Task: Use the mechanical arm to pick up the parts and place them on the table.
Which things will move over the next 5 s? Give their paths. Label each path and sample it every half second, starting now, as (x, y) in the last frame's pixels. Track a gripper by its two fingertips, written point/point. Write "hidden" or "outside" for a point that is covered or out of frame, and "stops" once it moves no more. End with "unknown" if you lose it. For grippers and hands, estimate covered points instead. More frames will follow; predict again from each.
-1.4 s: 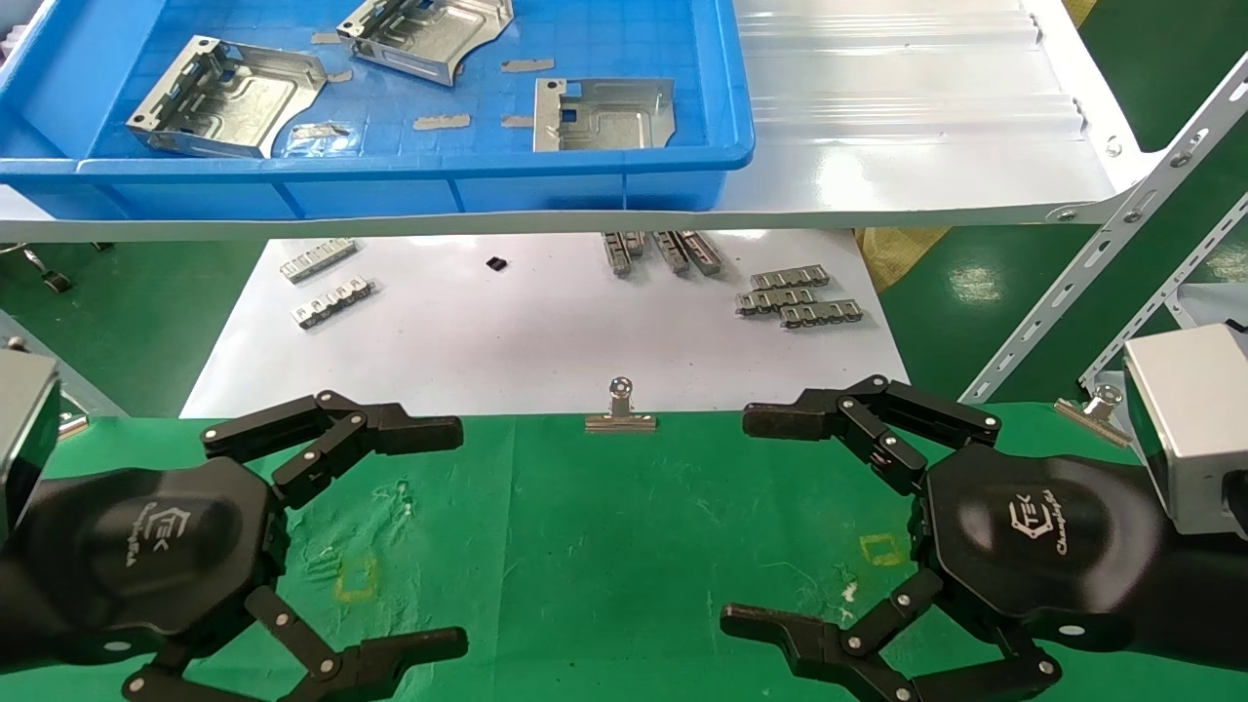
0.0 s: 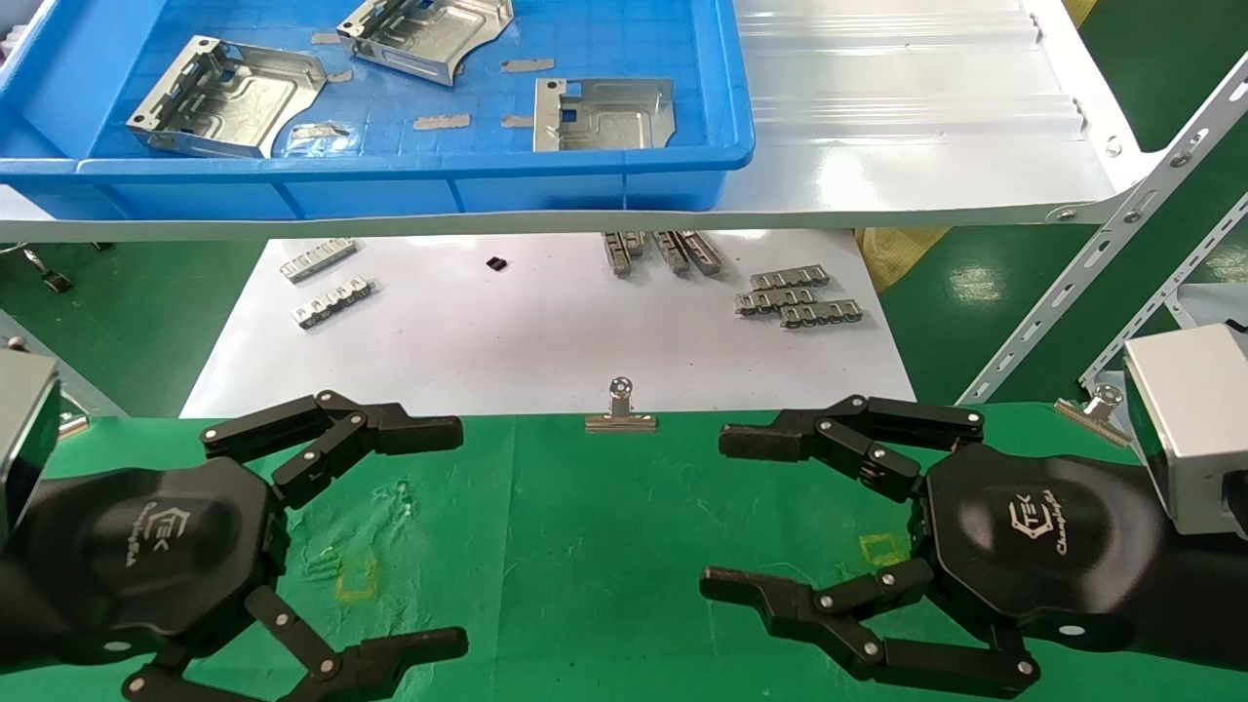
silver metal bracket: (427, 25) (427, 25) (427, 25) (427, 25) (427, 25) (427, 24) (425, 56) (421, 141) (416, 227) (400, 331) (381, 440)
robot's left gripper: (441, 633)/(439, 459) (450, 346)/(413, 227) outside (423, 9)/outside (415, 11)/outside (408, 2)/outside outside outside (419, 146)/(413, 130) (423, 425)/(422, 409) (400, 521)/(401, 508)
robot's right gripper: (713, 590)/(724, 442) (700, 541)/(705, 478) (698, 516)/(700, 501) (698, 513)/(699, 503) (698, 529)/(702, 489) (706, 571)/(716, 455) (724, 612)/(736, 429) (730, 623)/(742, 423) stops

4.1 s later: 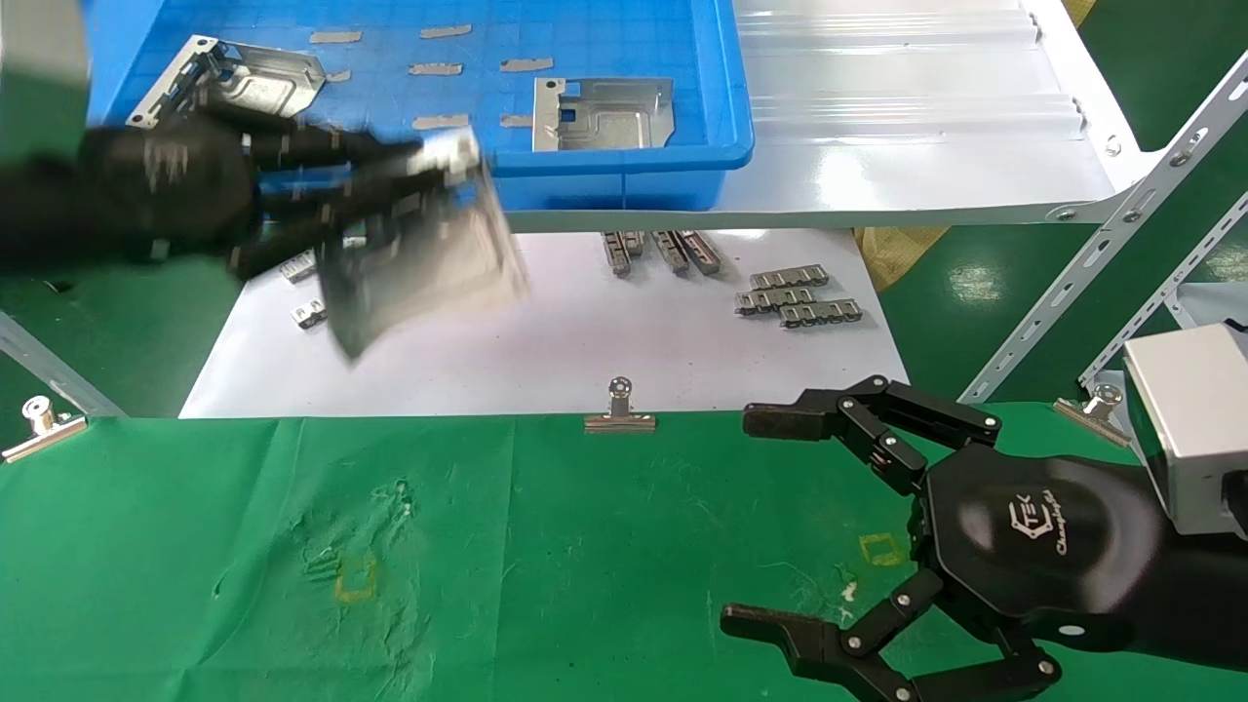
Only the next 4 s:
silver metal bracket: (415, 244) (396, 353) (378, 462) (359, 571) stops
robot's left gripper: (411, 195)/(406, 178) (422, 463)/(422, 448) (394, 525)/(395, 511) (380, 526)/(382, 510) (386, 506)/(385, 469) (389, 515)/(383, 445) (413, 503)/(399, 412) (431, 497)/(413, 395) (440, 530)/(425, 404)

